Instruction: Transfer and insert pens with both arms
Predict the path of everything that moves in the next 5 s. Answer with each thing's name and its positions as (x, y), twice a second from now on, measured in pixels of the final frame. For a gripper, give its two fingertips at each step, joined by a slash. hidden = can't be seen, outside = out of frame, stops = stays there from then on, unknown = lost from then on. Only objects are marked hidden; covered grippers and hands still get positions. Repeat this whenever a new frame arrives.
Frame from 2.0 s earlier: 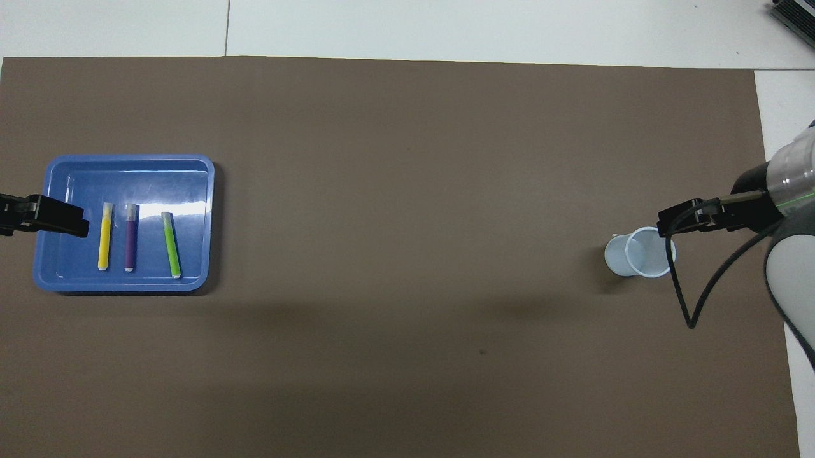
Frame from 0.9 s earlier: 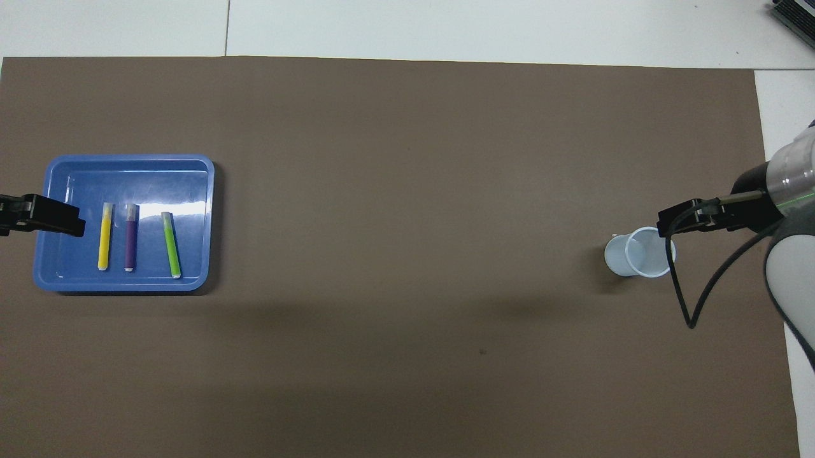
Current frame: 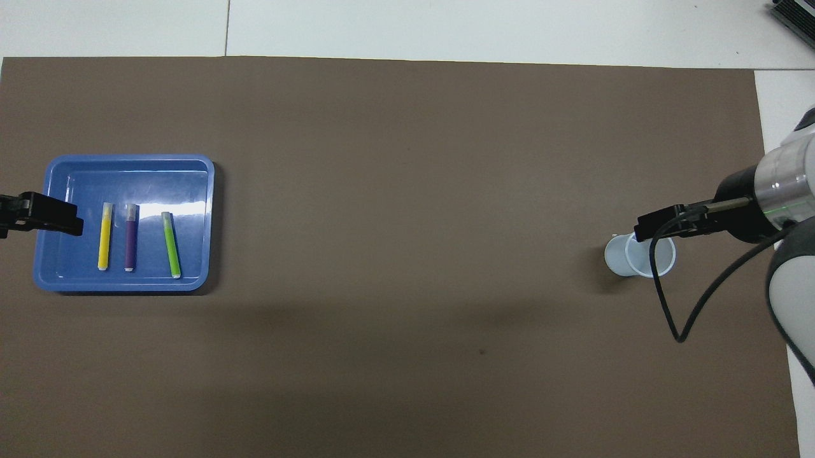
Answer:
robot's left gripper: (75, 227)/(4, 229) (66, 232)/outside (99, 245)/(34, 250) (123, 255)/(64, 259) (144, 246)/(89, 251) (159, 237)/(109, 242) (173, 232)/(125, 236) (181, 233)/(138, 237) (187, 233)/(147, 237) (174, 233)/(165, 233) (173, 233)/(164, 234)
robot's right gripper: (703, 226)/(641, 234) (704, 226)/(641, 233) (704, 227)/(641, 234) (719, 230)/(656, 235) (698, 248)/(636, 256) (688, 261)/(627, 270) (661, 270)/(603, 273) (654, 272)/(598, 273) (641, 271)/(585, 272) (601, 275)/(547, 268) (578, 273)/(524, 265)

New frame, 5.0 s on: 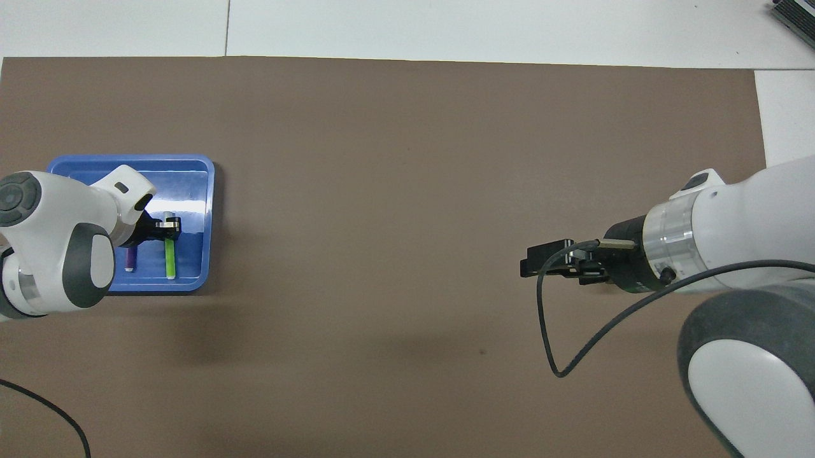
green pen: (171, 246) (166, 240) (187, 234) (211, 229) (259, 252) (277, 251) (285, 257) stops
robot's left gripper: (173, 233)/(165, 234) (166, 226)/(157, 229) (182, 216)/(175, 222) (204, 211)/(200, 221) (251, 240)/(249, 251) (268, 245)/(268, 256) (278, 249)/(278, 260) stops
robot's right gripper: (578, 273)/(524, 265) (550, 275)/(497, 261) (502, 272)/(453, 246) (456, 266)/(411, 232) (389, 263)/(349, 222) (348, 273)/(309, 235) (323, 286)/(288, 253) (318, 267)/(294, 242) (315, 264)/(295, 244) (309, 260)/(302, 252) (309, 260)/(301, 252)

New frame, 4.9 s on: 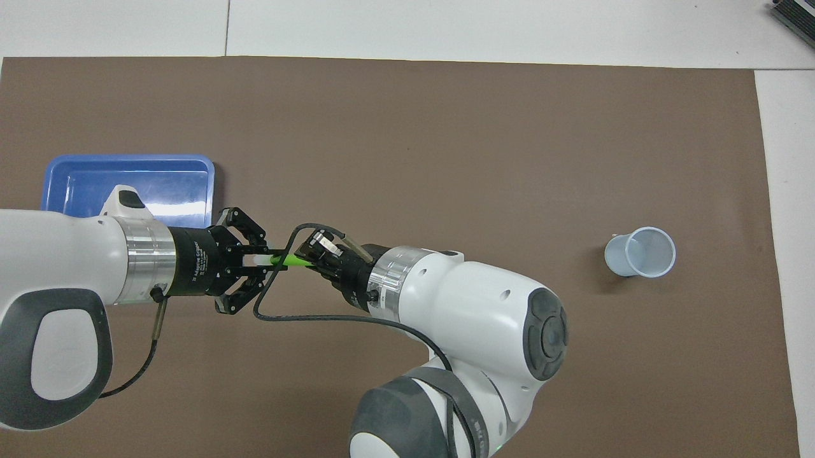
green pen: (283, 261) (302, 262) (362, 267) (485, 291) hidden hidden hidden (648, 252) (652, 252) hidden hidden
robot's left gripper: (282, 252)/(282, 263) (291, 243)/(287, 287) (292, 251)/(284, 289) (239, 272)/(217, 297) (168, 278)/(137, 290) (111, 278)/(76, 281) (119, 259)/(87, 260) (126, 242)/(96, 244) (136, 233)/(108, 235) (141, 226)/(114, 228) (140, 224)/(119, 226)
robot's right gripper: (309, 260)/(302, 252) (319, 259)/(311, 252) (398, 264)/(389, 261) (529, 281)/(519, 284) (646, 250)/(641, 259) (646, 226)/(642, 235) (644, 236)/(640, 245) (652, 226)/(636, 259) (651, 233)/(616, 271) (591, 261)/(541, 276) (543, 266)/(493, 254)

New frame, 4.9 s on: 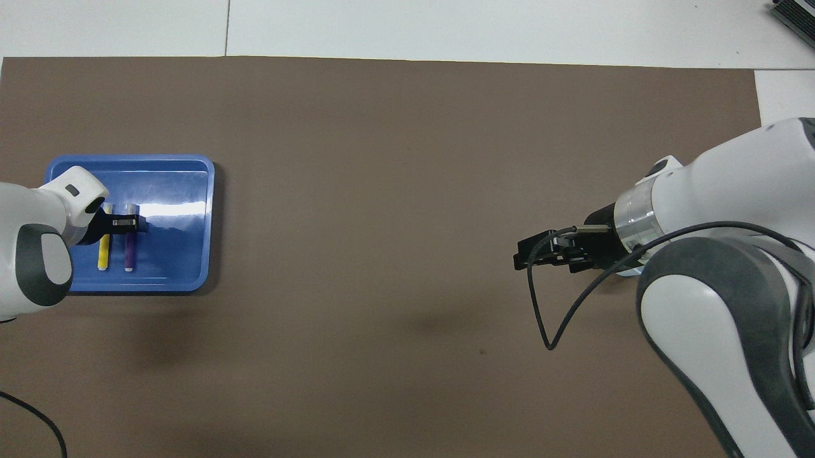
purple pen: (131, 238) (130, 239) (128, 238) (127, 234) (157, 239) (204, 249) (248, 264) (274, 278) (287, 285) (296, 288) (293, 292)
robot's left gripper: (142, 225)/(119, 227) (132, 224)/(124, 224) (130, 224)/(122, 224) (134, 221)/(126, 224) (156, 223)/(150, 230) (201, 226)/(197, 236) (241, 258)/(239, 269) (274, 278)/(275, 289) (280, 279)/(281, 290) (284, 284)/(286, 295) (284, 284)/(286, 296)
robot's right gripper: (562, 266)/(512, 260) (498, 275)/(449, 249) (491, 278)/(446, 243) (487, 281)/(443, 243) (486, 282)/(442, 244) (486, 282)/(442, 244) (484, 281)/(441, 242) (420, 280)/(381, 235) (343, 294)/(304, 247) (330, 300)/(295, 260) (320, 309)/(292, 278)

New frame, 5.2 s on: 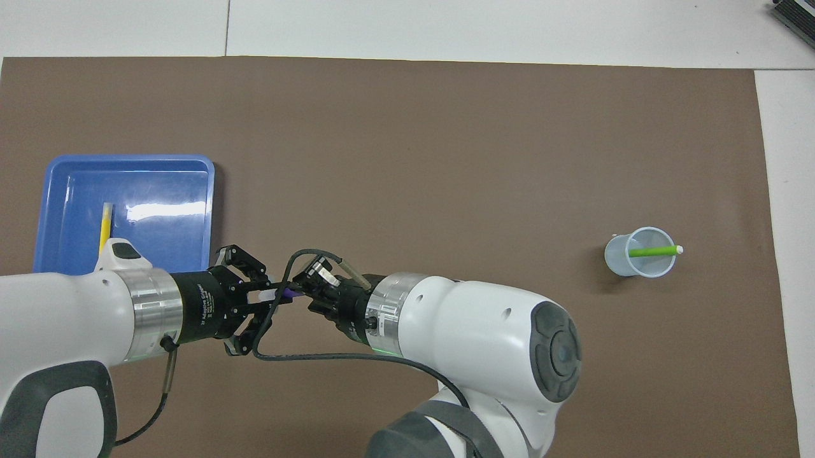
purple pen: (289, 294) (290, 294) (292, 294) (339, 294) (455, 303) hidden (676, 244) (657, 254) (638, 251) stops
robot's left gripper: (284, 285)/(285, 296) (285, 286)/(287, 297) (285, 285)/(287, 298) (285, 284)/(286, 304) (250, 302)/(245, 322) (171, 334)/(158, 348) (85, 350)/(63, 360) (45, 333)/(21, 337) (53, 297)/(30, 299) (66, 264)/(39, 265) (90, 245)/(65, 246)
robot's right gripper: (314, 304)/(295, 284) (308, 297)/(301, 289) (309, 296)/(302, 288) (347, 295)/(338, 290) (472, 302)/(462, 303) (621, 276)/(614, 284) (677, 242)/(673, 251) (657, 250)/(652, 259) (666, 247)/(648, 274) (663, 246)/(635, 288) (631, 265)/(593, 295)

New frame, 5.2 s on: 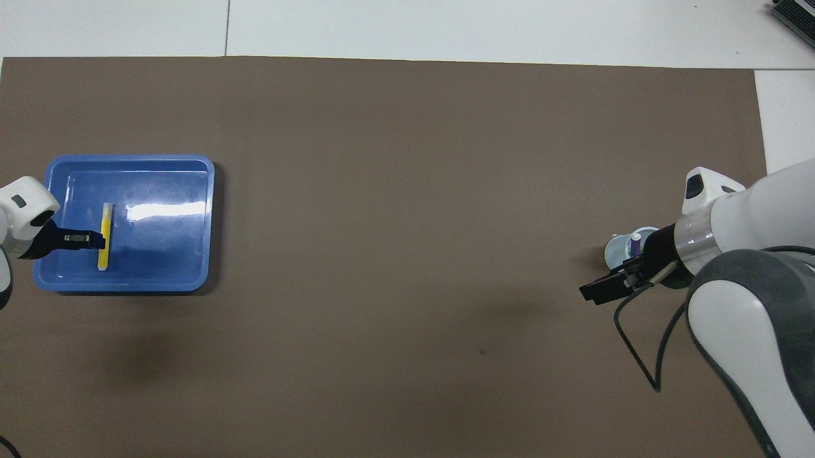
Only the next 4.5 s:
yellow pen: (104, 237) (104, 237) (102, 237) (102, 235) (96, 235) (103, 235) (143, 240) (172, 257) (201, 282) (246, 311)
robot's left gripper: (101, 241)/(76, 241) (106, 232)/(82, 232) (107, 229)/(96, 229) (107, 229)/(99, 228) (100, 227)/(92, 228) (111, 226)/(103, 229) (148, 227)/(141, 233) (180, 252)/(174, 261) (221, 285)/(218, 296) (260, 310)/(259, 322)
robot's right gripper: (623, 270)/(581, 292) (567, 298)/(517, 296) (512, 312)/(462, 288) (476, 306)/(430, 273) (448, 316)/(403, 280) (446, 318)/(402, 282) (446, 318)/(402, 282) (446, 318)/(402, 282) (446, 318)/(402, 282) (402, 325)/(355, 290)

